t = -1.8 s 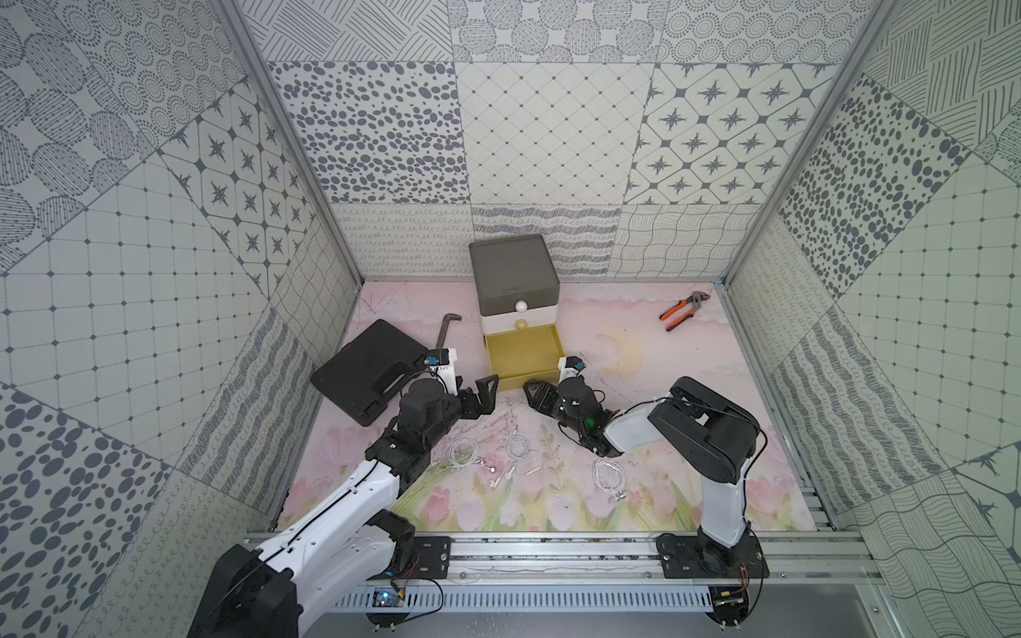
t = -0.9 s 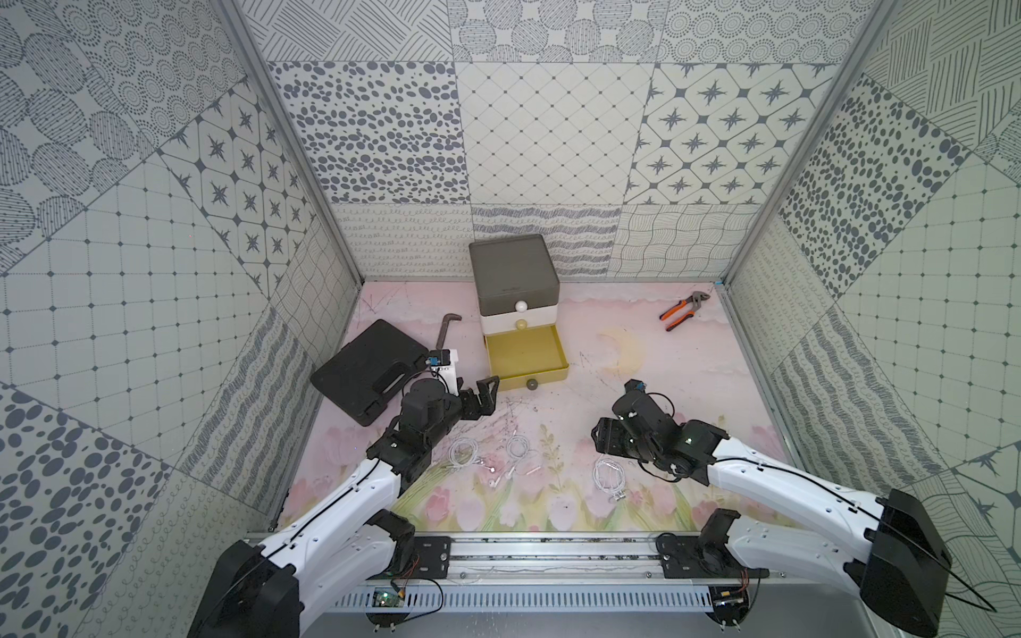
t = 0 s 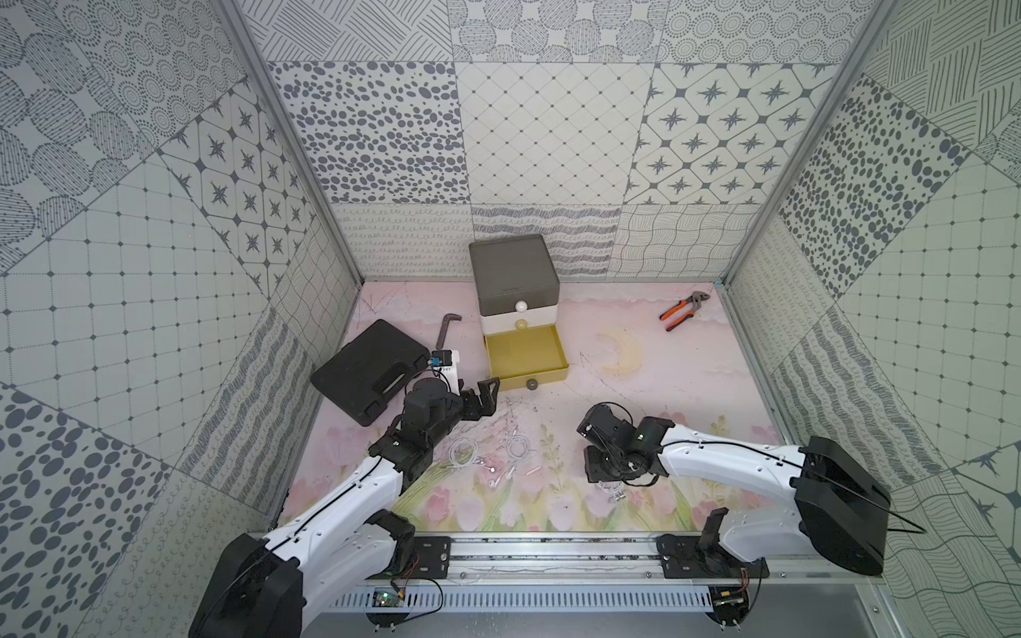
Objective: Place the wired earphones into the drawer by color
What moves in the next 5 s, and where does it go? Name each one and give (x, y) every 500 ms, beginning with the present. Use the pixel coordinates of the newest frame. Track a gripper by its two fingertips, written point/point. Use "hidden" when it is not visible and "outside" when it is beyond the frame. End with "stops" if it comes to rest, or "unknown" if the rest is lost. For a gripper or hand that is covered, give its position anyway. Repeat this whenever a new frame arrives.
white coiled earphones: (609, 478) (609, 478) (609, 478) (608, 478) hidden hidden hidden hidden hidden (512, 360) (512, 360)
robot's right gripper: (586, 470)/(608, 469) (588, 472)/(602, 472) (593, 473)/(598, 473) (594, 473)/(596, 473) (587, 446)/(589, 446) (571, 391)/(573, 391) (533, 351)/(535, 351) (514, 342)/(515, 342) (511, 352)/(512, 352) (508, 356)/(521, 357) (562, 361)/(581, 364)

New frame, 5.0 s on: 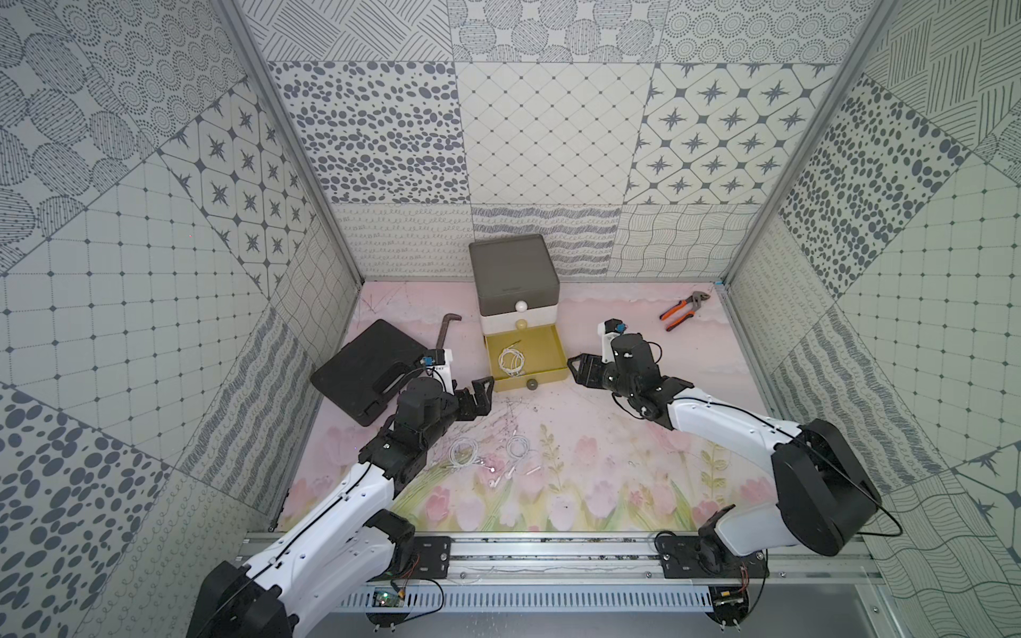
robot's left gripper: (457, 379)/(491, 379) (463, 415)/(499, 411) (464, 445)/(500, 442) (465, 449)/(492, 447) (469, 449)/(488, 448) (475, 447)/(484, 447) (478, 446)/(481, 446) (481, 439)/(483, 439) (491, 410)/(494, 410) (514, 372)/(517, 372) (527, 339)/(530, 338)
robot's right gripper: (566, 363)/(585, 366) (582, 384)/(612, 379) (592, 381)/(624, 376) (596, 378)/(629, 375) stops

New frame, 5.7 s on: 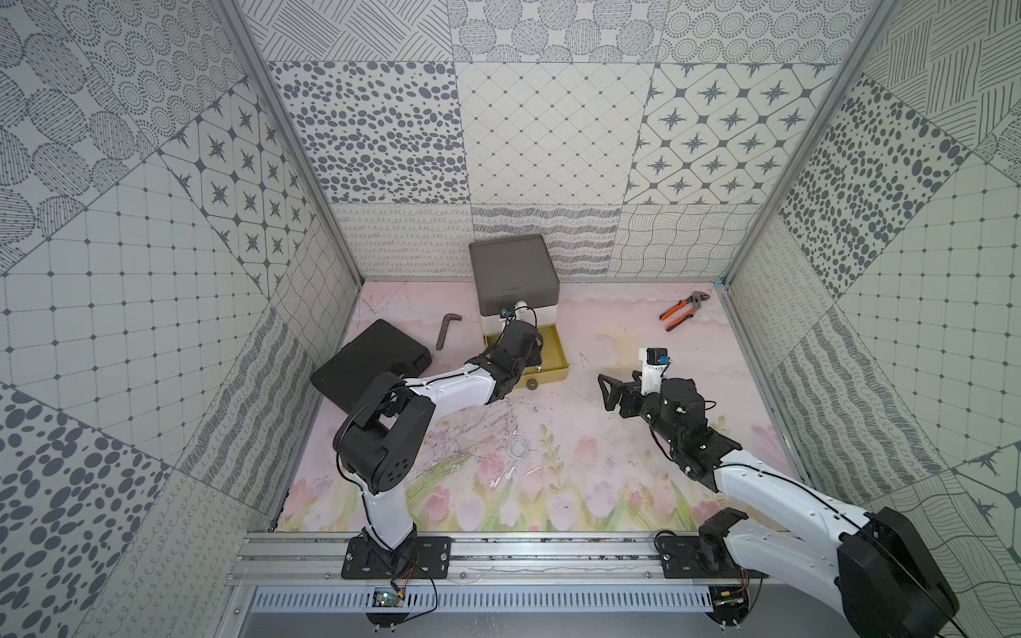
white coiled earphones: (520, 453) (520, 453) (520, 453) (520, 453) (520, 453) (520, 453) (520, 453) (520, 453) (520, 453) (521, 447) (524, 419)
robot's left gripper: (525, 338)/(528, 338) (521, 343)/(528, 342) (496, 350)/(529, 344) (469, 380)/(506, 378) (454, 398)/(491, 401) stops
robot's right gripper: (600, 377)/(633, 374) (599, 377)/(632, 374) (591, 384)/(622, 377) (551, 410)/(578, 397) (513, 446)/(542, 429) (514, 445)/(539, 433) (514, 443)/(530, 436) (519, 445)/(529, 440) (525, 444)/(527, 443) (525, 433)/(527, 432) (530, 404)/(532, 404)

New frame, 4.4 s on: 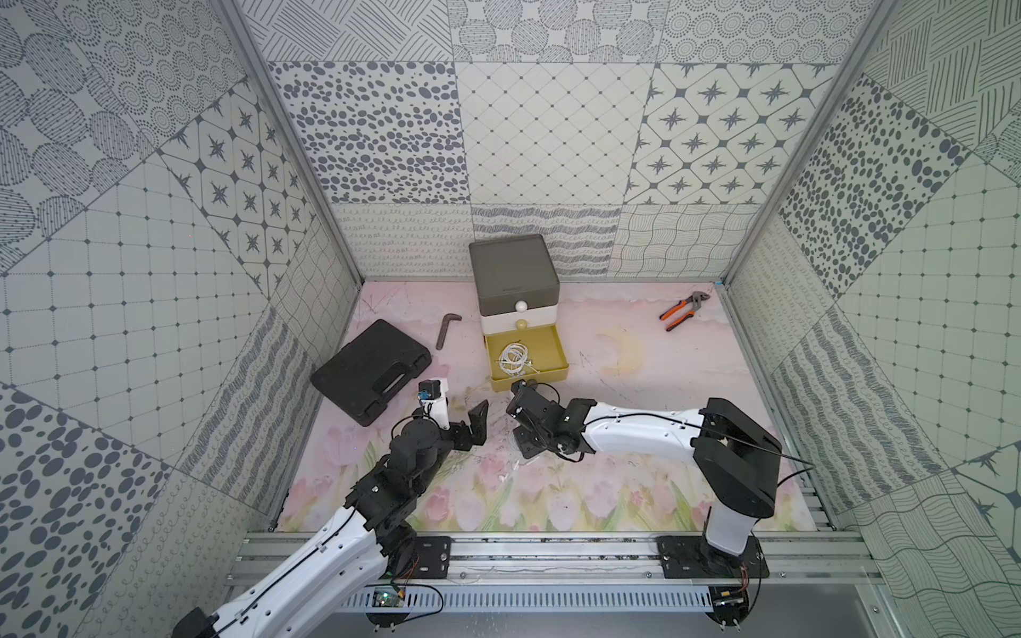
white coiled earphones: (520, 450) (523, 426) (530, 383) (533, 358) (532, 348) (534, 351) stops
robot's right gripper: (525, 436)/(527, 435) (529, 410)/(531, 409) (541, 365)/(543, 364) (545, 340)/(548, 339) (538, 339)/(540, 339) (534, 341)/(540, 342) (537, 350)/(555, 351) (534, 378)/(551, 381) (530, 379)/(542, 382) stops

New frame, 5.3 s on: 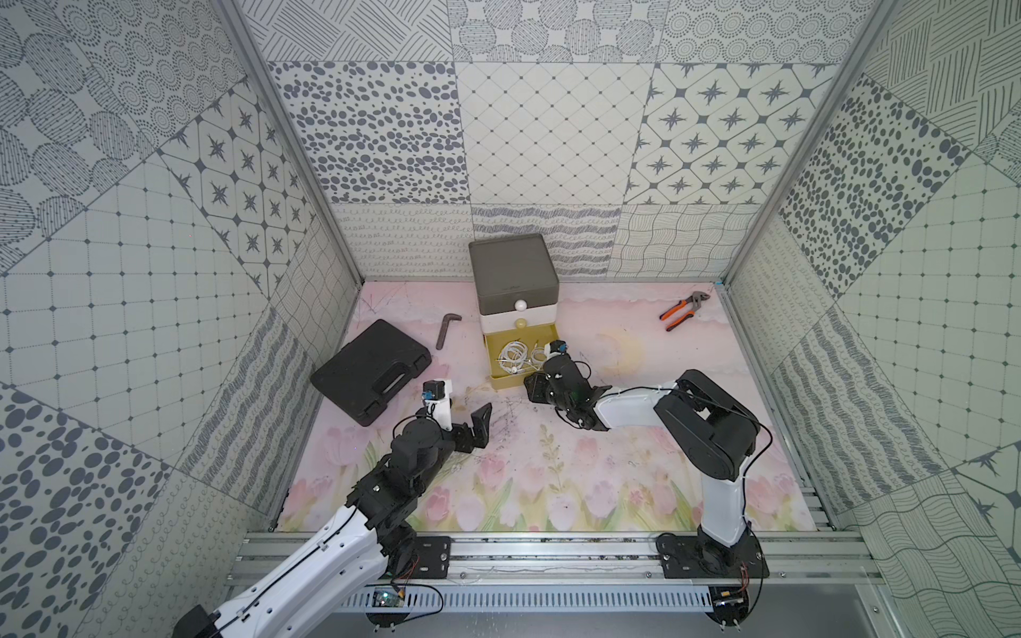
yellow drawer: (525, 354) (522, 344) (520, 335) (518, 326) (517, 320) stops
white coiled earphones: (512, 359) (510, 349) (507, 340) (506, 333) (504, 326) hidden hidden hidden hidden hidden hidden
white coiled earphones: (517, 356) (514, 344) (512, 336) (510, 329) (509, 324) hidden hidden hidden hidden hidden hidden
white coiled earphones: (538, 356) (535, 344) (532, 336) (530, 329) (528, 324) hidden hidden hidden hidden hidden hidden
robot's left gripper: (452, 398)/(489, 405) (451, 398)/(488, 405) (451, 398)/(488, 405) (450, 399)/(488, 405) (450, 400)/(488, 406) (449, 400)/(487, 406) (450, 400)/(488, 408) (458, 396)/(495, 405) (427, 368)/(467, 373) (416, 375)/(451, 377) (423, 371)/(457, 373)
robot's right gripper: (526, 379)/(536, 380) (528, 362)/(539, 364) (525, 350)/(536, 352) (523, 342)/(533, 344) (521, 335)/(530, 336) (519, 330)/(529, 332) (545, 343)/(556, 346) (607, 344)/(626, 348) (645, 358)/(682, 363) (661, 359)/(700, 366) (660, 362)/(696, 368)

